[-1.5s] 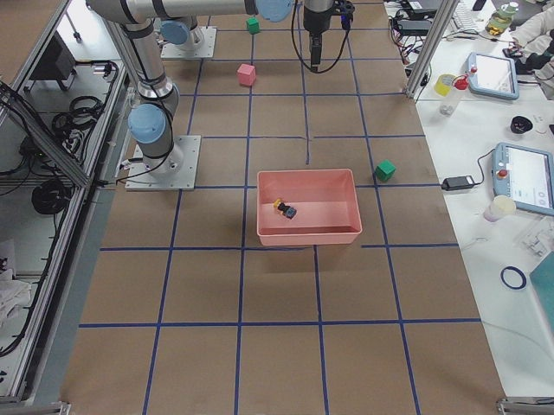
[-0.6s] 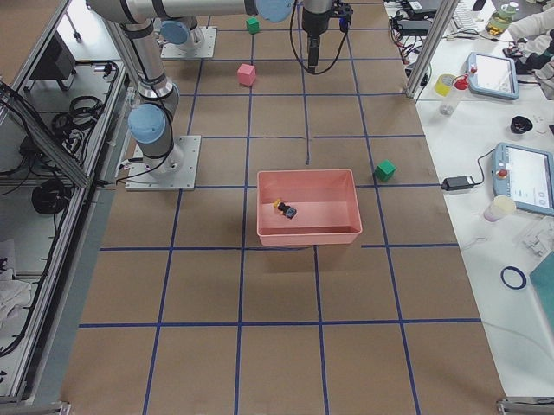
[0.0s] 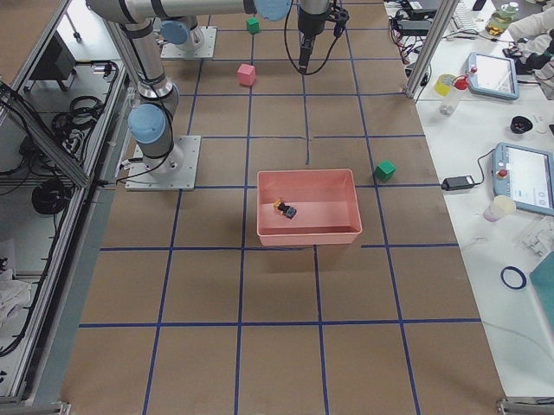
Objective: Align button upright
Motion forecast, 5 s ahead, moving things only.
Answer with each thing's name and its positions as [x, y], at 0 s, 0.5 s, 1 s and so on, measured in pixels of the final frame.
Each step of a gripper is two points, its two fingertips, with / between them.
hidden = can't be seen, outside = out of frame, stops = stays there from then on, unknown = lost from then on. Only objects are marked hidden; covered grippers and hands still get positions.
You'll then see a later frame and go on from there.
robot's right gripper: [308, 55]/[303, 73] [309, 59]/[303, 76] [316, 84]/[307, 103] [315, 136]/[305, 154] [309, 168]/[297, 186] [307, 182]/[294, 199] [302, 187]/[289, 204] [299, 191]/[285, 207] [295, 194]/[281, 209] [295, 197]/[282, 211] [293, 202]/[287, 209]

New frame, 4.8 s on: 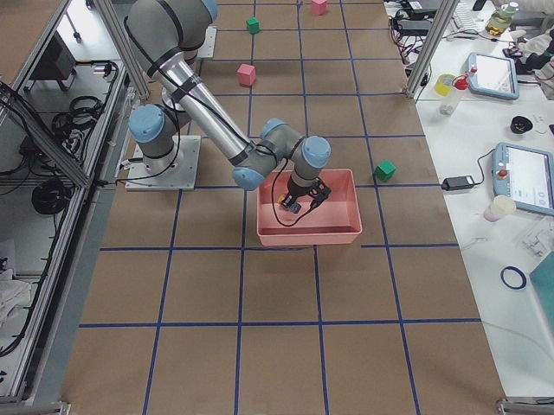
black push button with yellow cap: [289, 205] [298, 199] [306, 193] [315, 187] [322, 158] [328, 128] [333, 108] [335, 97] [338, 86] [334, 84] [331, 85]
robot's right gripper: [292, 202]/[286, 209] [298, 202]/[291, 209] [306, 198]/[299, 205] [314, 185]/[308, 194] [326, 152]/[322, 160] [330, 123]/[328, 129] [333, 102]/[333, 108] [335, 93]/[334, 98] [337, 83]/[337, 88] [334, 81]/[334, 87] [331, 82]/[331, 87]

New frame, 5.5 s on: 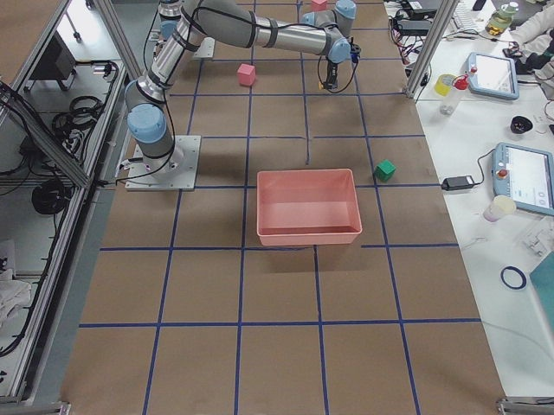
robot's left gripper: outside outside outside outside outside outside/[308, 11] [310, 21]/[310, 32] [315, 39]/[315, 49] [323, 55]/[325, 64] [326, 70]/[328, 80] [330, 77]/[331, 87]
robot's right gripper: [327, 85]/[328, 90] [326, 86]/[326, 91] [326, 85]/[326, 91] [327, 83]/[327, 91] [324, 68]/[324, 81] [316, 69]/[317, 83] [322, 71]/[322, 87] [317, 67]/[319, 84] [314, 65]/[316, 82] [308, 62]/[309, 79] [309, 62]/[307, 79]

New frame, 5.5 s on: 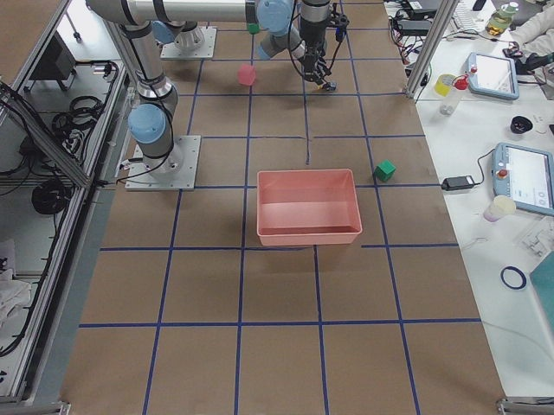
black push button with yellow cap: [327, 86] [327, 86] [327, 86] [327, 86] [327, 82] [326, 73] [326, 64] [322, 69] [319, 75] [315, 80] [311, 82]
robot's left gripper: [331, 74]/[330, 86] [326, 76]/[326, 86] [325, 80]/[325, 89] [325, 83]/[325, 89] [329, 79]/[329, 83] [335, 69]/[335, 73] [325, 60]/[325, 65] [310, 67]/[310, 71] [314, 70]/[314, 75] [313, 76]/[313, 80] [309, 78]/[309, 83]

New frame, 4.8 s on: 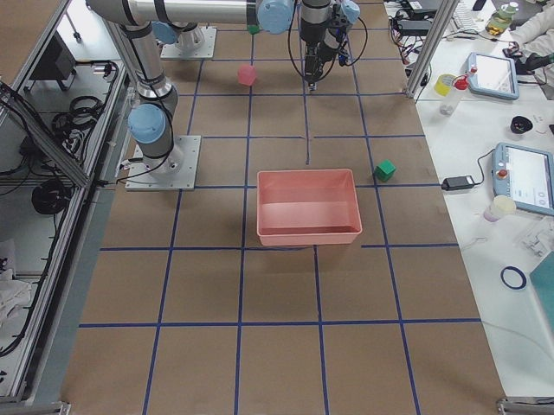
robot's left gripper: [310, 78]/[310, 83] [309, 78]/[309, 83] [312, 69]/[313, 81] [317, 43]/[319, 52] [310, 18]/[310, 27] [305, 9]/[306, 18] outside/[297, 6] stops

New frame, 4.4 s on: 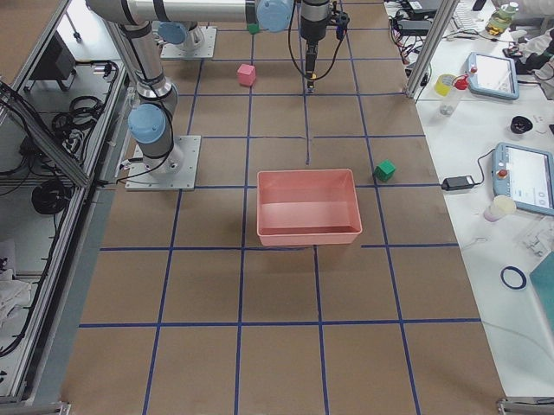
robot's right gripper: [311, 59]/[309, 77] [311, 59]/[309, 76] [312, 60]/[310, 78] [312, 61]/[310, 78] [316, 62]/[314, 80] [322, 59]/[321, 76] [320, 60]/[319, 77] [314, 59]/[313, 76] stops

